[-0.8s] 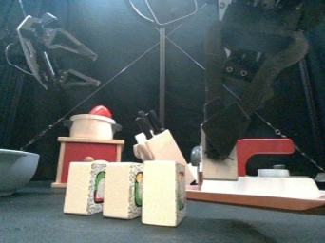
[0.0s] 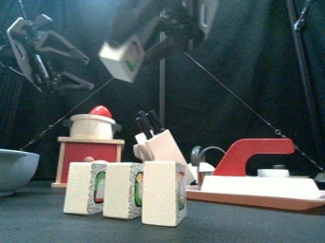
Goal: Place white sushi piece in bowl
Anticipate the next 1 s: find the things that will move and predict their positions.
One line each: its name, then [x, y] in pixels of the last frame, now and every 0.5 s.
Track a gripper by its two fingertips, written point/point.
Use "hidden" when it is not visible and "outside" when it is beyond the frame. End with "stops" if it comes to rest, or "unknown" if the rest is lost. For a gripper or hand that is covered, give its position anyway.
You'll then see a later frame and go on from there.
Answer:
white sushi piece: [122, 58] [42, 83] [22, 117]
left gripper: [88, 61]/[93, 87] [66, 84]/[77, 109] [48, 112]/[57, 134]
right gripper: [112, 45]/[132, 63] [29, 70]/[52, 90] [10, 109]/[31, 121]

